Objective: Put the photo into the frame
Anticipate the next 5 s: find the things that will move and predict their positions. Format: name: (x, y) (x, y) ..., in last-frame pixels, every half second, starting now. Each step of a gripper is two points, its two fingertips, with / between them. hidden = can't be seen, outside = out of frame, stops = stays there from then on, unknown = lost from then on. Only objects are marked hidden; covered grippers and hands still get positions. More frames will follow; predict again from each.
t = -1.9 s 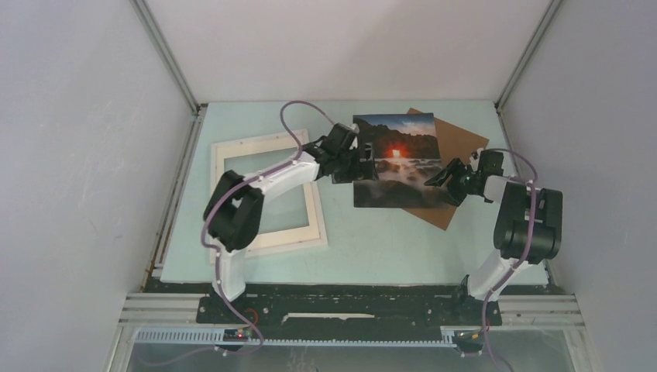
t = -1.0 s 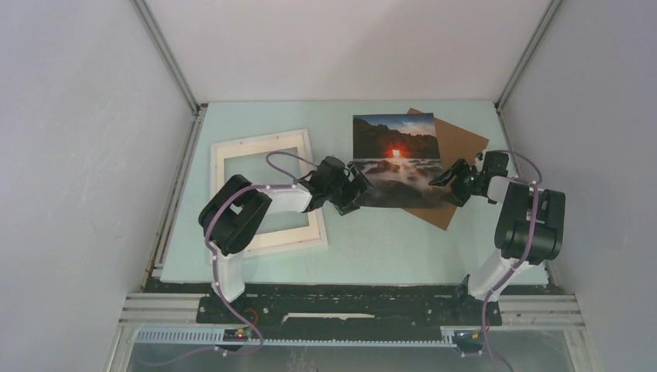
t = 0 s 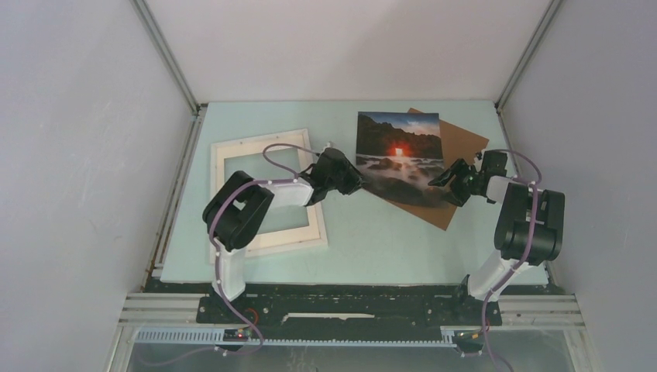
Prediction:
sunset photo: (400, 158) (393, 159) (275, 175) (225, 190) (245, 199) (268, 209) (270, 212) (264, 208) (267, 207) (267, 213) (268, 214)
robot's left gripper: (365, 182)/(368, 179) (352, 165)/(352, 165) (230, 140)/(230, 140) (152, 128)/(152, 128) (280, 162)/(280, 162) (330, 193)/(330, 193) (337, 230)/(337, 230) (320, 223)/(320, 223) (327, 222)/(327, 222) stops
robot's right gripper: (430, 184)/(440, 196) (432, 175)/(444, 186) (413, 173)/(426, 181) (401, 177)/(414, 185) (399, 179)/(412, 186) (392, 183)/(405, 190) (384, 185)/(396, 193) (383, 186)/(394, 194) (351, 194)/(361, 205) (316, 210)/(324, 219) (327, 207)/(338, 221)

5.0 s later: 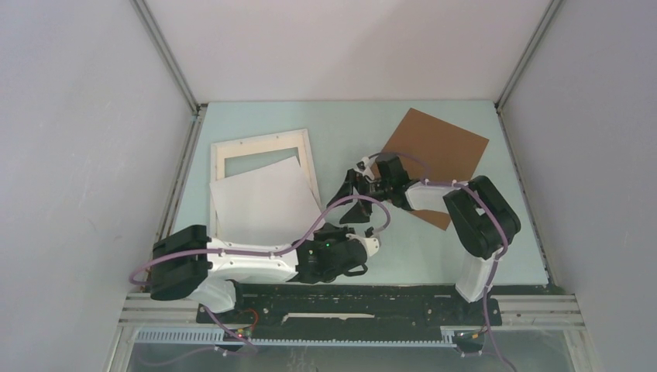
sunset photo: (268, 214) (268, 212) (268, 211) (273, 205) (278, 200) (277, 207) (276, 208) (276, 209) (280, 210) (281, 209) (278, 203)
robot's left gripper: (328, 223)/(328, 223) (328, 223)/(328, 223) (325, 217)/(332, 234) (280, 191)/(310, 204) (225, 194)/(253, 181) (214, 199)/(237, 181) (220, 204)/(241, 186) (226, 209)/(246, 191) (224, 208)/(244, 190) stops
robot's right gripper: (327, 207)/(338, 221) (309, 220)/(318, 232) (310, 222)/(310, 222) (317, 208)/(317, 208) (309, 206)/(309, 206) (310, 210)/(310, 210) (307, 210)/(307, 210) (305, 205)/(312, 210) (302, 189)/(307, 192) (314, 195)/(314, 195) (303, 190)/(303, 190)

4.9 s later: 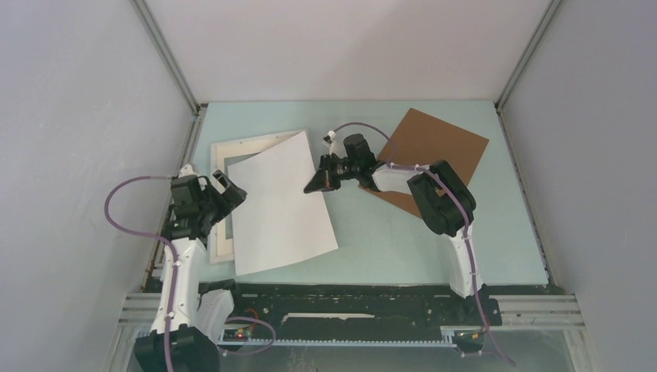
sunset photo: (279, 203) (275, 201) (272, 199) (269, 194) (267, 193) stops
robot's left gripper: (222, 210)/(243, 192) (220, 211)/(241, 193) (218, 212)/(240, 195) (216, 211)/(238, 193) (215, 211)/(237, 194) (215, 211)/(237, 194) (215, 211)/(237, 193) (215, 211)/(237, 193) (216, 211)/(237, 193) (216, 209)/(237, 191) (210, 208)/(229, 188)
robot's right gripper: (305, 190)/(305, 190) (297, 183)/(297, 183) (294, 182)/(294, 182) (293, 175)/(293, 175) (289, 172)/(289, 172) (292, 172)/(292, 172) (292, 172)/(292, 172) (286, 172)/(286, 172) (282, 172)/(285, 173) (280, 164)/(298, 167) (306, 179)/(327, 179)

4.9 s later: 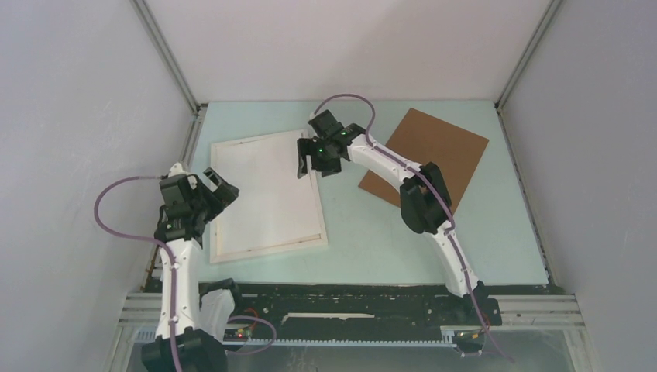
sunset photo: (264, 191) (264, 191) (272, 189) (290, 188) (299, 188) stops
white picture frame: (264, 193) (264, 193) (272, 191) (290, 190) (299, 190) stops
robot's left gripper: (213, 208)/(234, 189) (202, 216)/(217, 193) (214, 207)/(226, 185) (243, 203)/(254, 183) (244, 207)/(255, 186) (245, 208)/(256, 188) (244, 210)/(255, 189) (256, 185)/(276, 173) (370, 161)/(393, 160) (385, 170)/(410, 167) (368, 161)/(393, 159)
robot's right gripper: (302, 174)/(323, 174) (316, 195)/(333, 199) (308, 197)/(323, 202) (334, 197)/(353, 200) (339, 205)/(355, 206) (333, 211)/(347, 213) (337, 202)/(353, 204) (395, 177)/(411, 187) (449, 191)/(461, 208) (452, 195)/(463, 212) (443, 198)/(455, 214)

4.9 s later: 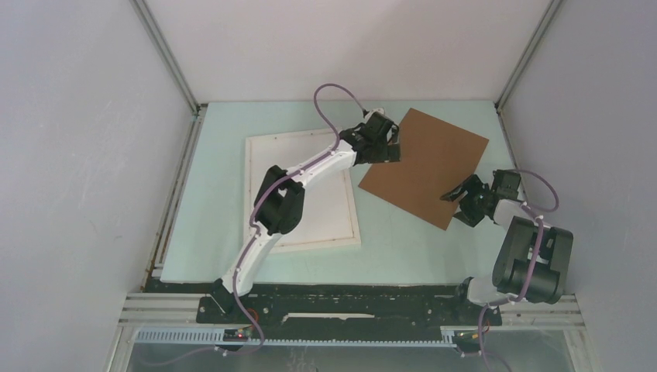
brown backing board: (426, 166) (426, 165) (424, 163) (403, 168) (369, 177) (360, 177) (359, 170) (357, 167) (352, 167) (367, 150) (398, 145)
robot's left gripper: (369, 159)/(395, 156) (365, 172)/(390, 167) (369, 169)/(391, 160) (357, 167)/(379, 156) (326, 213)/(345, 201) (328, 213)/(336, 207) (331, 194)/(331, 194) (331, 188)/(331, 188) (331, 188)/(331, 188) (315, 169)/(338, 157) (249, 153)/(272, 144)
robot's right gripper: (443, 198)/(454, 214) (446, 200)/(459, 215) (441, 195)/(453, 210) (424, 201)/(438, 213) (402, 203)/(417, 212) (398, 205)/(412, 214) (393, 210)/(414, 218) (351, 227)/(375, 208) (342, 210)/(357, 199) (361, 189)/(361, 189) (452, 156)/(452, 156)

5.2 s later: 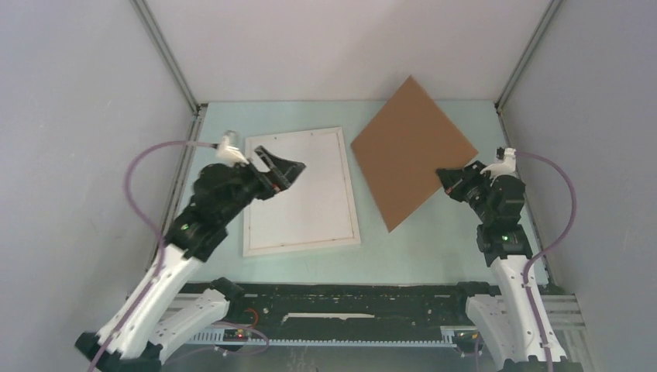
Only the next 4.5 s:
brown backing board: (411, 153) (383, 142) (357, 152) (343, 162) (331, 172) (320, 187) (313, 194) (311, 196) stops
robot's left gripper: (283, 173)/(303, 163) (313, 192)/(321, 177) (315, 196)/(319, 179) (307, 192)/(307, 183) (300, 193)/(300, 193) (288, 213)/(288, 213) (280, 218)/(280, 218) (277, 223)/(277, 223) (273, 224)/(273, 224) (269, 223)/(269, 223)
robot's right gripper: (438, 169)/(438, 169) (428, 165)/(428, 165) (401, 175)/(401, 175) (385, 177)/(385, 177) (380, 185)/(383, 197) (380, 199)/(383, 215) (370, 211)/(375, 229) (375, 214)/(384, 229) (363, 209)/(372, 220) (361, 218)/(363, 221)

